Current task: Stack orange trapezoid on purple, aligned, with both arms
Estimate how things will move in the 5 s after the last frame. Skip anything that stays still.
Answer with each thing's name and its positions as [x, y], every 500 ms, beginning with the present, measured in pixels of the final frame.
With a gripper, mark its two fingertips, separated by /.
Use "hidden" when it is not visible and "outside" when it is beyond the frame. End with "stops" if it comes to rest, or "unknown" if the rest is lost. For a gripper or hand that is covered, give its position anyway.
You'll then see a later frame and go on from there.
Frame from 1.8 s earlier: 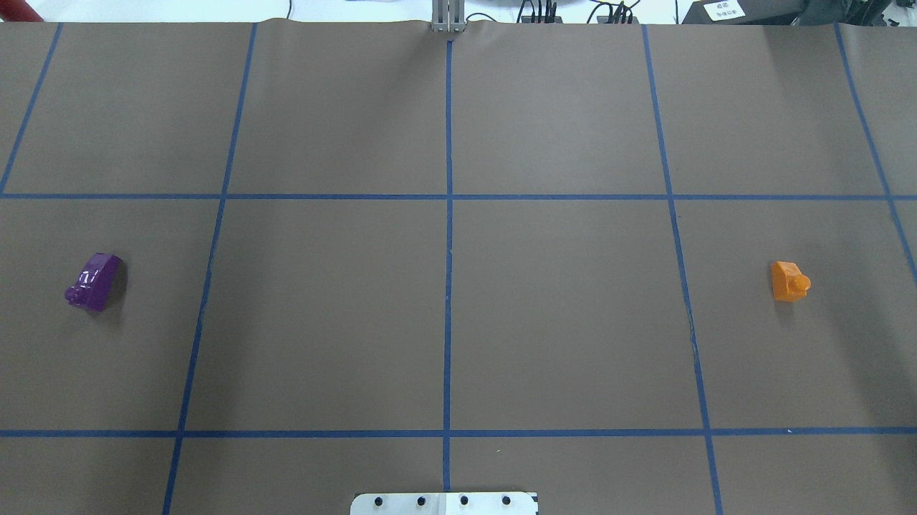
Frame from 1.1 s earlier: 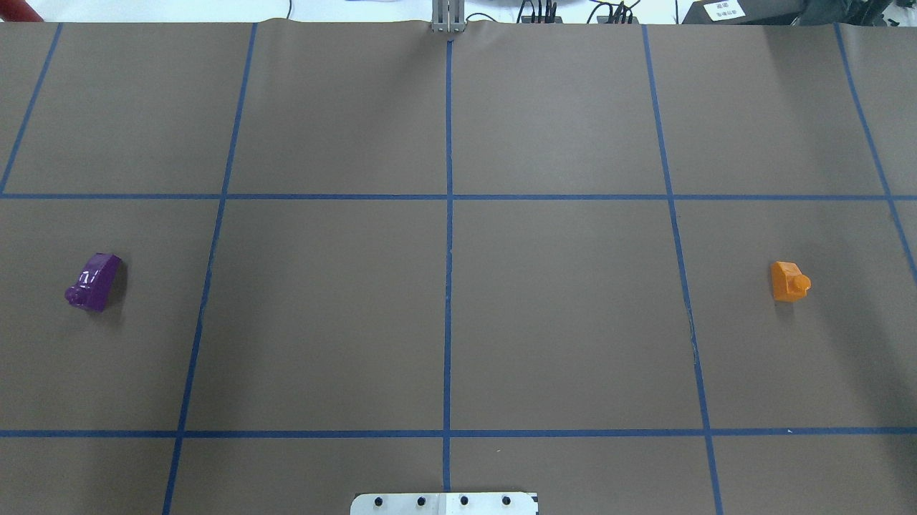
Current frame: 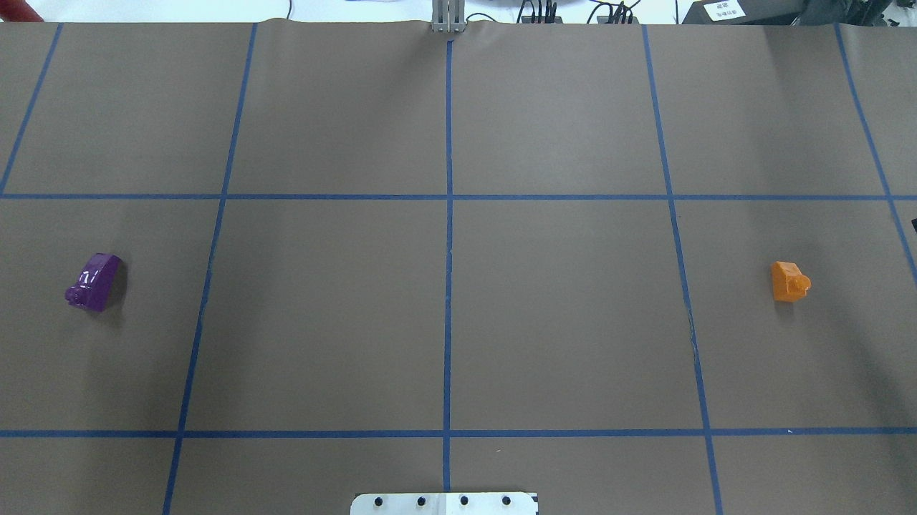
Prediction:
purple trapezoid block: [93, 282] [93, 282] [94, 284] [96, 282] [183, 265] [333, 273] [404, 275] [447, 277] stops
robot's left gripper: outside [45, 273]/[92, 279] [90, 280]/[125, 285] [96, 283]/[114, 286] [179, 263]/[197, 263] [333, 273]/[352, 273] [431, 277]/[451, 276] [440, 276]/[460, 276] [440, 278]/[459, 278] [433, 280]/[467, 280] [405, 268]/[451, 270]

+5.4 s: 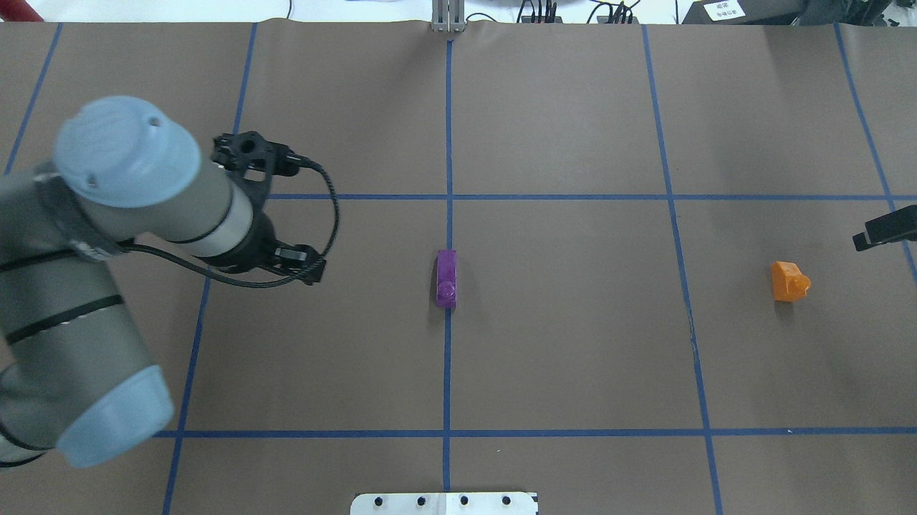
orange trapezoid block: [789, 280] [789, 280] [789, 280] [789, 280] [786, 280] [780, 278] [769, 271] [729, 252] [632, 249] [539, 267] hidden
robot's left gripper: [258, 264]/[315, 277] [87, 227]/[146, 252] [61, 219]/[120, 245] [61, 218]/[120, 245] [61, 219]/[121, 245] [61, 220]/[121, 245] [61, 220]/[121, 245] [23, 239]/[84, 263] outside outside outside
robot's right gripper: [857, 244]/[914, 240] [794, 267]/[852, 265] [789, 276]/[844, 274] [783, 289]/[829, 286] [781, 294]/[820, 291] [775, 288]/[796, 286] [771, 284]/[790, 282] [726, 260]/[745, 258] [622, 257]/[643, 256] [502, 276]/[524, 277] [460, 283]/[483, 285]

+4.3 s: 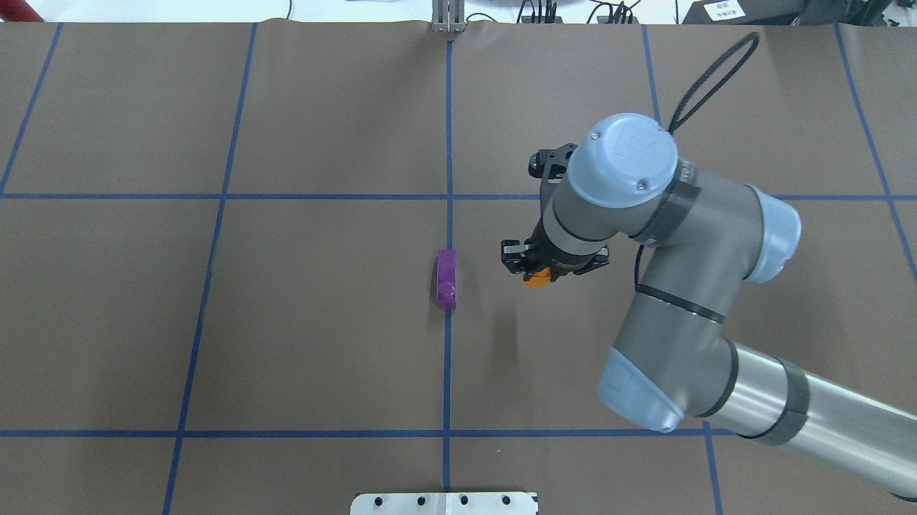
robot's right gripper: [529, 273]/[551, 274] [467, 281]/[489, 282] [453, 288]/[475, 289] [435, 284]/[457, 285] [437, 279]/[459, 281] [437, 280]/[459, 281] [437, 282]/[458, 283] [437, 284]/[459, 284] stops

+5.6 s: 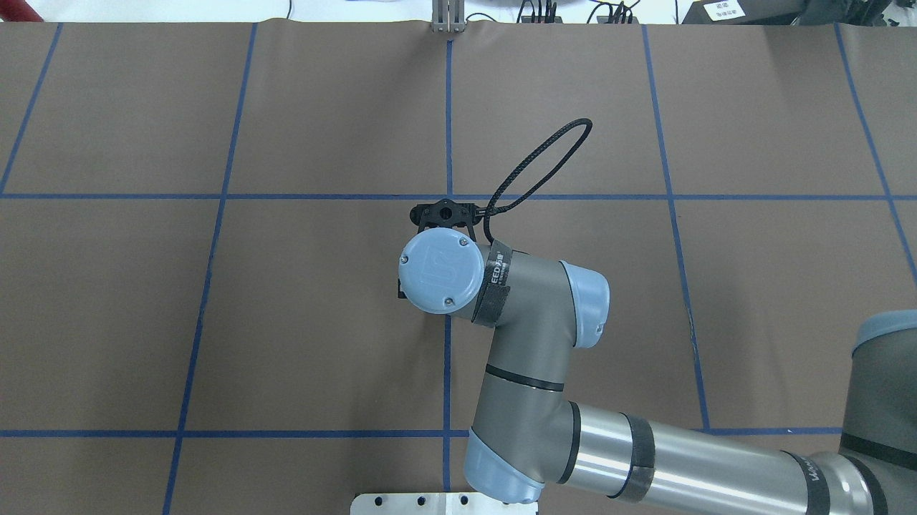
robot's right gripper: [437, 292]/[458, 291] [422, 289]/[472, 287] [440, 265]/[498, 266] [536, 232]/[598, 228] [718, 188]/[779, 173] [916, 196]/outside outside outside outside outside outside

